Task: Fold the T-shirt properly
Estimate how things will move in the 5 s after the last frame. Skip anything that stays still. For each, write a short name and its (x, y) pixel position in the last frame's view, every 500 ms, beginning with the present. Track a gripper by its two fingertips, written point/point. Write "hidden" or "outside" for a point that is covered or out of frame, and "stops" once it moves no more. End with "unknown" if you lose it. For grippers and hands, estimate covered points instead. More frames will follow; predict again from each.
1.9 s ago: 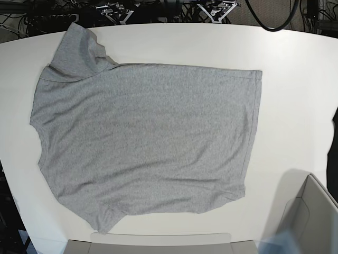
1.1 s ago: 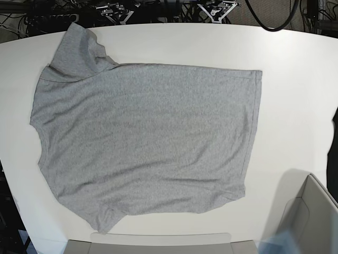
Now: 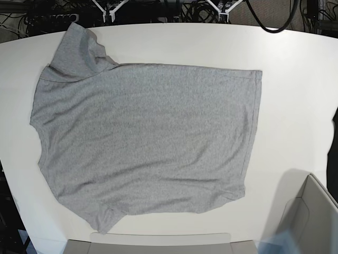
robot's left gripper: outside outside outside (242, 5)/(240, 5) (242, 41)/(240, 41) (242, 45)/(239, 44) (241, 48)/(238, 48) (241, 48)/(239, 48) (248, 53)/(239, 53) (263, 73)/(255, 76) (263, 70)/(256, 73)
robot's right gripper: (116, 9)/(116, 9) outside outside (106, 13)/(103, 13) (68, 33)/(62, 31) (55, 58)/(51, 56) (55, 55)/(51, 52) (57, 56)/(53, 53) (60, 58)/(56, 54) (61, 56)/(56, 53) (61, 55)/(57, 52)

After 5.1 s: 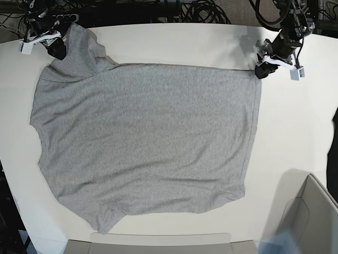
grey T-shirt: (142, 134) (142, 134) (141, 133) (142, 124) (147, 123) (148, 133) (149, 140) (149, 142) (148, 145) (148, 147) (148, 148)
robot's left gripper: (260, 71)/(253, 73) (249, 78)/(244, 80) (246, 68)/(245, 68) (266, 60)/(265, 60) (265, 72)/(264, 72) (266, 89)/(264, 89) (264, 104)/(263, 104) (260, 117)/(259, 117) (256, 127)/(256, 127) (257, 136)/(256, 136) (259, 135)/(252, 137)
robot's right gripper: (61, 55)/(57, 52) (75, 56)/(70, 54) (69, 51)/(68, 51) (51, 55)/(51, 54) (48, 69)/(47, 69) (45, 91)/(44, 91) (49, 107)/(48, 107) (55, 121)/(54, 121) (61, 133)/(60, 133) (60, 146)/(59, 146) (65, 148)/(57, 148)

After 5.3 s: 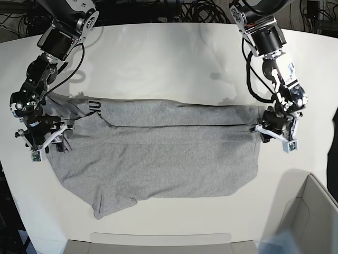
grey T-shirt: (148, 149) (148, 149) (148, 149) (148, 149) (148, 149) (148, 144) (151, 130) (155, 116) (157, 107) (158, 103) (159, 100)
robot's left gripper: (267, 135)/(258, 137) (268, 116)/(259, 118) (267, 109)/(258, 111) (270, 110)/(258, 112) (254, 112)/(243, 114) (256, 104)/(255, 104) (260, 80)/(259, 80) (266, 56)/(265, 56) (269, 43)/(267, 43) (271, 38)/(270, 37) (280, 37)/(270, 34)
robot's right gripper: (61, 150)/(48, 150) (41, 111)/(31, 110) (50, 107)/(40, 106) (50, 106)/(41, 105) (50, 105)/(41, 104) (45, 104)/(43, 104) (37, 91)/(35, 91) (46, 73)/(44, 73) (44, 60)/(42, 60) (46, 57)/(45, 57) (48, 55)/(40, 55)

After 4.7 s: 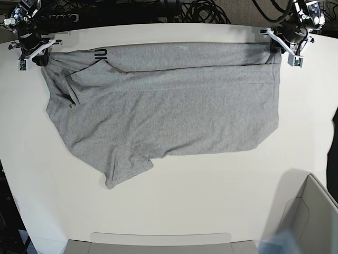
grey T-shirt: (158, 102) (160, 98) (160, 98) (157, 96) stops
robot's left gripper: (275, 38)/(269, 36) (281, 38)/(271, 35) (283, 41)/(271, 37) (303, 63)/(290, 60) (291, 87)/(278, 83) (263, 118)/(250, 116) (264, 116)/(251, 114) (264, 114)/(251, 113) (263, 114)/(251, 112) stops
robot's right gripper: (46, 58)/(43, 58) (48, 53)/(40, 53) (49, 51)/(39, 52) (35, 63)/(25, 64) (36, 89)/(26, 89) (77, 143)/(67, 145) (86, 127)/(77, 128) (79, 114)/(70, 115) (96, 163)/(85, 167) (92, 164)/(80, 166) (100, 159)/(89, 158)

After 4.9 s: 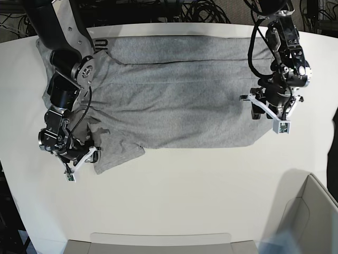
grey T-shirt: (157, 94) (157, 94) (157, 94) (156, 94) (156, 95) (156, 95) (156, 95) (156, 94) (156, 92) (155, 85) (155, 81)
robot's left gripper: (262, 112)/(250, 110) (263, 116)/(250, 114) (265, 134)/(253, 129) (254, 127)/(249, 124) (253, 131)/(252, 130) (262, 127)/(260, 127) (264, 127)/(262, 126) (263, 127)/(262, 126) (261, 120)/(260, 119) (259, 115)/(258, 114) (258, 102)/(257, 101)
robot's right gripper: (94, 159)/(82, 159) (104, 158)/(93, 158) (104, 156)/(93, 156) (104, 156)/(93, 156) (104, 156)/(94, 157) (98, 157)/(98, 157) (96, 170)/(95, 170) (85, 166)/(85, 166) (82, 156)/(81, 157) (65, 145)/(64, 146) (55, 134)/(54, 134)

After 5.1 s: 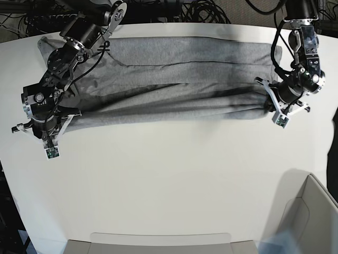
grey T-shirt: (155, 80) (155, 75) (154, 71) (154, 69) (154, 69) (154, 68) (154, 68) (154, 68) (154, 68) (153, 69) (151, 75)
robot's left gripper: (265, 104)/(264, 103) (268, 94)/(267, 93) (267, 83)/(265, 82) (266, 75)/(264, 74) (263, 72)/(262, 71) (265, 74)/(257, 69) (286, 76)/(269, 67) (308, 74)/(290, 71) (292, 67)/(275, 63) (282, 58)/(266, 56) (252, 71)/(248, 70)
robot's right gripper: (49, 135)/(48, 135) (51, 115)/(50, 115) (47, 95)/(46, 95) (52, 78)/(51, 78) (55, 63)/(55, 63) (57, 62)/(57, 62) (61, 64)/(60, 64) stops

